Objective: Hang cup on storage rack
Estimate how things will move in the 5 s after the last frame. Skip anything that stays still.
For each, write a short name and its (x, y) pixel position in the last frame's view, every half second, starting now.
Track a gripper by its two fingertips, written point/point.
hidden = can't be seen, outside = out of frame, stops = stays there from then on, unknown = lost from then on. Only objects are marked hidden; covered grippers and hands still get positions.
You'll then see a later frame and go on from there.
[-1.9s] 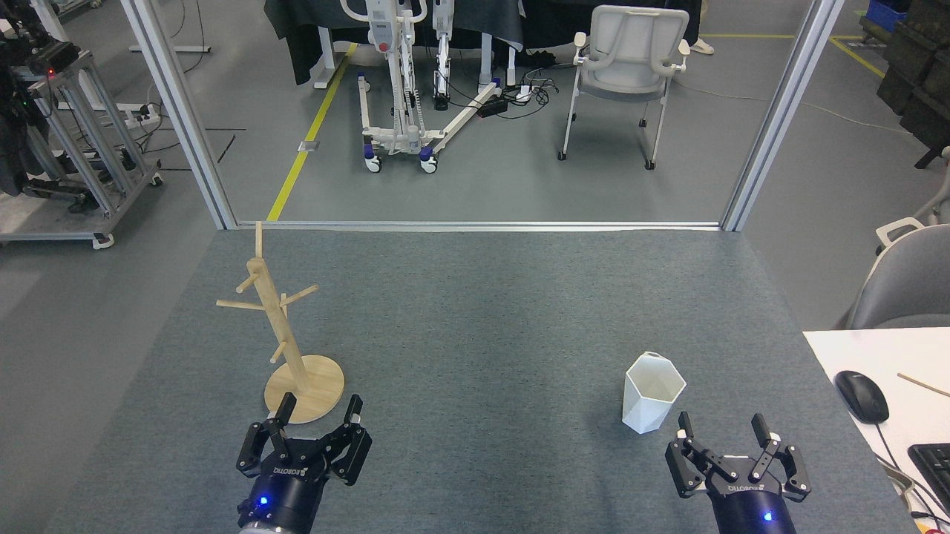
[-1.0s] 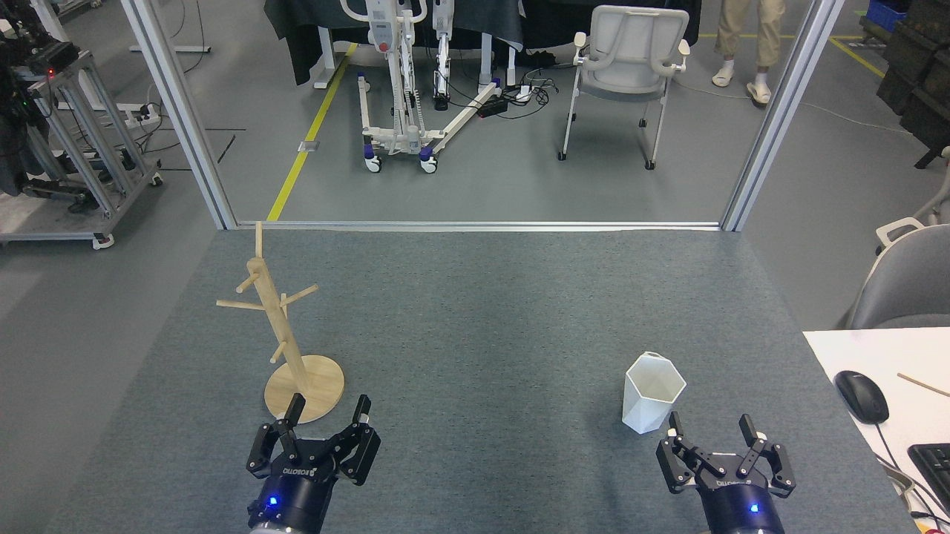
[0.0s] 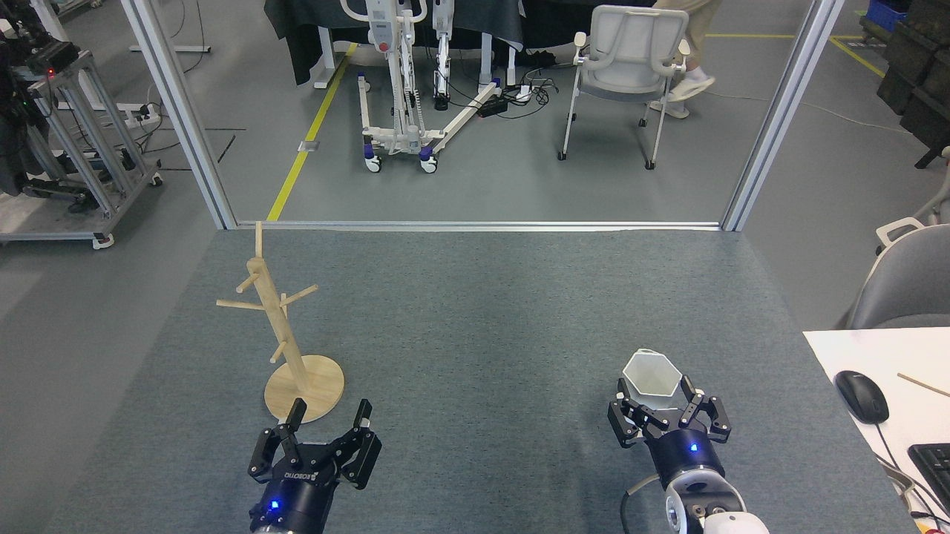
white hexagonal cup: (650, 390) (653, 388) (657, 384) (651, 379) (651, 368) (641, 358) (567, 310) (542, 284) (524, 291) (521, 292) (518, 297)
robot's left gripper: (306, 398)/(366, 400) (307, 401)/(366, 402) (307, 402)/(366, 403) (310, 402)/(369, 404) (316, 404)/(374, 405) (316, 404)/(374, 404) (309, 396)/(367, 394) (333, 387)/(396, 395) (385, 366)/(448, 379) (464, 355)/(524, 377) (466, 340)/(526, 360)
robot's right gripper: (684, 381)/(627, 384) (688, 381)/(631, 383) (691, 379)/(635, 378) (677, 370)/(626, 370) (654, 364)/(638, 364) (644, 337)/(631, 340) (557, 290)/(544, 300) (541, 250)/(530, 263) (513, 268)/(502, 281) (515, 268)/(503, 279) (508, 276)/(496, 287)

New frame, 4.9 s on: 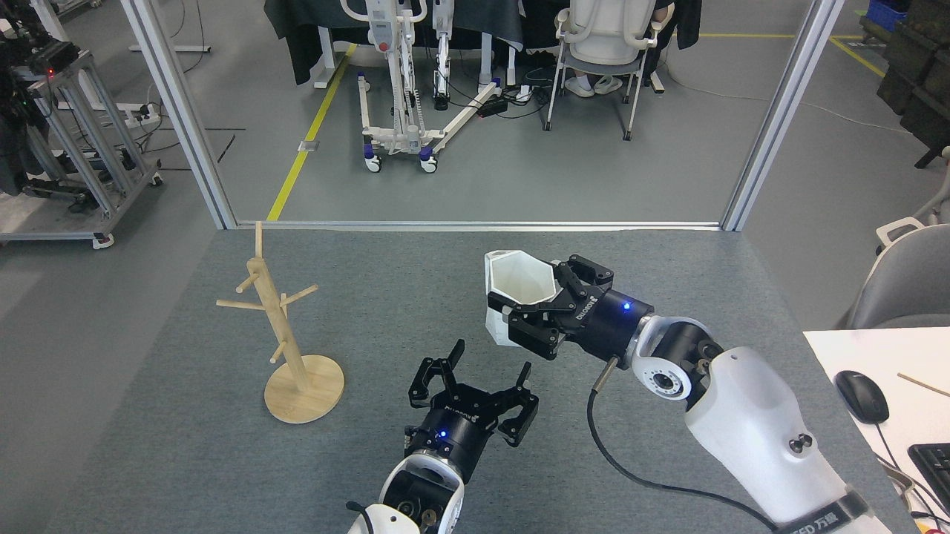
white hexagonal cup: (521, 297) (506, 299) (494, 300) (488, 294) (489, 288) (470, 292) (429, 300) (403, 301) (374, 314) (314, 343) (267, 358)
robot's left gripper: (468, 343)/(528, 363) (465, 329)/(526, 348) (469, 307)/(523, 324) (483, 304)/(507, 311) (494, 301)/(504, 304) (487, 293)/(498, 297) (420, 312)/(431, 315) (405, 309)/(417, 312) (381, 319)/(393, 322) (318, 349)/(330, 351) (270, 366)/(282, 367)
robot's right gripper: (514, 272)/(501, 284) (496, 279)/(484, 290) (487, 280)/(475, 291) (487, 276)/(471, 289) (504, 270)/(462, 306) (498, 275)/(458, 315) (492, 282)/(455, 325) (487, 284)/(451, 328) (492, 290)/(463, 339) (654, 268)/(626, 296) (759, 339)/(723, 347)

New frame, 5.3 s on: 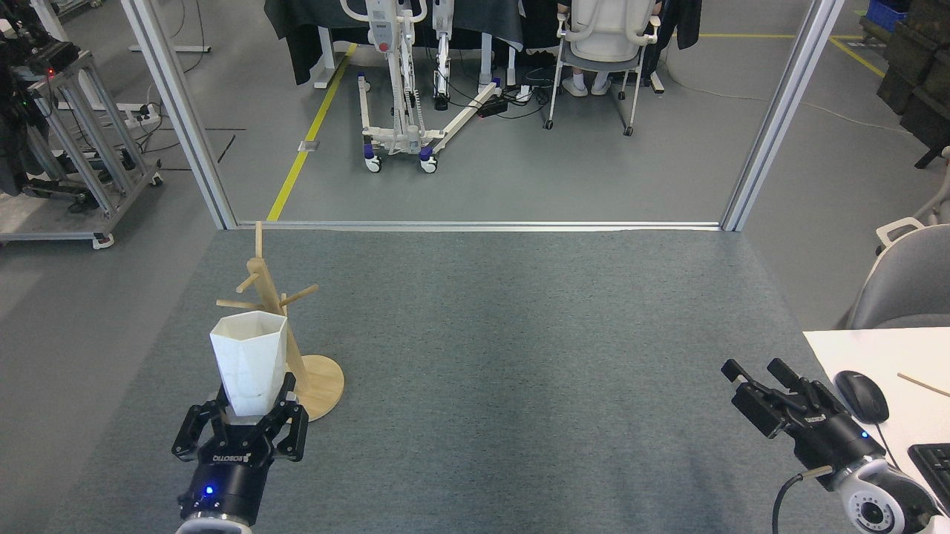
white hexagonal cup: (249, 360) (212, 347) (205, 336) (201, 331) (208, 329) (224, 329) (238, 334) (250, 342) (247, 350) stops
robot's left gripper: (256, 367)/(267, 367) (220, 354)/(232, 353) (215, 342)/(227, 341) (209, 338)/(221, 337) (215, 337)/(228, 336) (234, 336)/(246, 336) (244, 341)/(256, 341) (220, 349)/(284, 348) (219, 348)/(283, 347) (206, 381)/(263, 366) (137, 397)/(198, 367)
robot's right gripper: (772, 367)/(730, 368) (775, 376)/(732, 376) (775, 376)/(731, 377) (773, 377)/(730, 378) (766, 375)/(722, 376) (763, 380)/(717, 379) (750, 393)/(703, 390) (752, 408)/(700, 402) (754, 407)/(702, 401) (778, 382)/(722, 373) (817, 402)/(754, 389)

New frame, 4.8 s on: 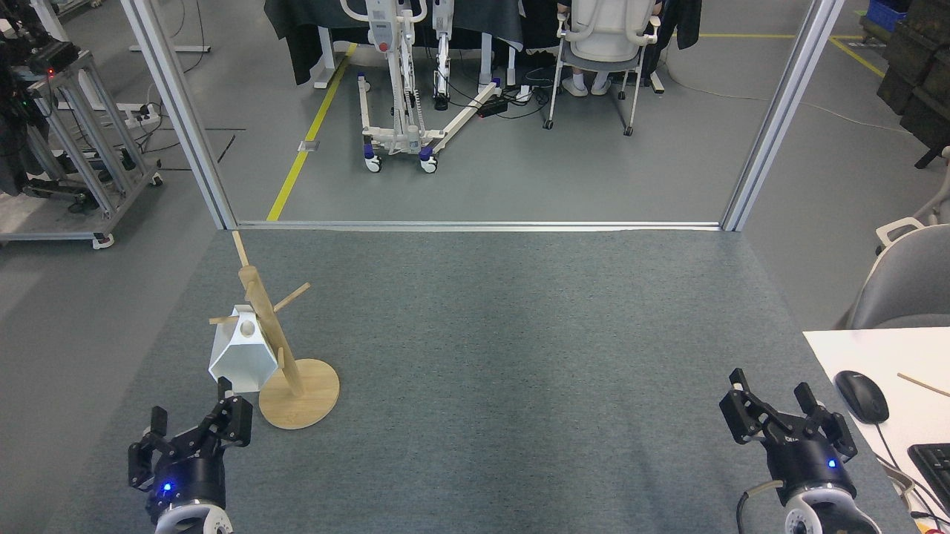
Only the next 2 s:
robot's left gripper: (159, 406)/(218, 378) (129, 371)/(195, 347) (291, 363)/(351, 366) (373, 365)/(432, 368) (371, 356)/(431, 358)
robot's right gripper: (801, 389)/(741, 377) (826, 405)/(762, 390) (810, 385)/(749, 370) (773, 388)/(714, 378) (765, 390)/(706, 381)

